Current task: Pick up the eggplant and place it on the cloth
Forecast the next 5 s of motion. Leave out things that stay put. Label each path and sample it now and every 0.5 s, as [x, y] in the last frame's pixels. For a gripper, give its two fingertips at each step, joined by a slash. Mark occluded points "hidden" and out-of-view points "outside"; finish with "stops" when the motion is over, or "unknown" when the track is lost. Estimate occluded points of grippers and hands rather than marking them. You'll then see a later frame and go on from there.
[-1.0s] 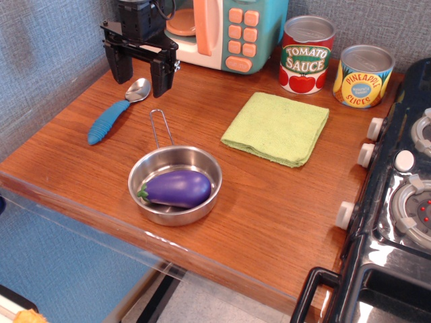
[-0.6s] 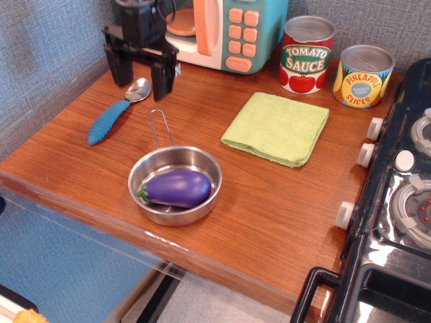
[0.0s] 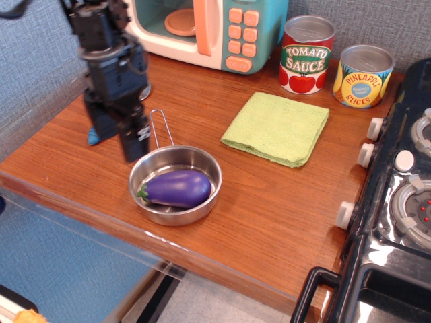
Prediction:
purple toy eggplant: [176, 189] [181, 192] [191, 199] [192, 196] [191, 198] [191, 196] [194, 190] [215, 157] [255, 108] [277, 109] [273, 110]
small steel pan: [175, 183] [181, 184] [193, 189] [192, 189] [191, 190] [190, 191] [191, 190] [193, 189] stops
black robot gripper: [106, 137]/[134, 159] [116, 163]/[137, 192] [124, 166]/[144, 204] [131, 161]/[153, 199] [154, 176]/[173, 213] [166, 183]/[189, 218] [176, 189]/[199, 218] [198, 158]/[226, 184] [238, 112]/[273, 131] [258, 113]/[293, 129] [254, 114]/[287, 131]

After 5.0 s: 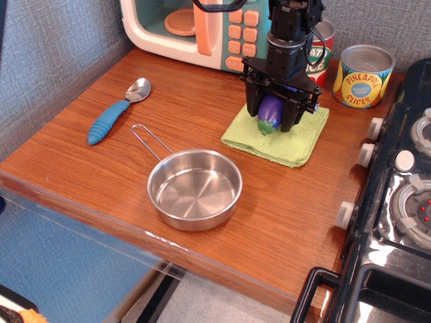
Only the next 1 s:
purple toy eggplant: [273, 110] [276, 115] [280, 116]
black robot gripper: [254, 114]/[287, 131] [249, 110]/[288, 128] [242, 86]/[284, 100]

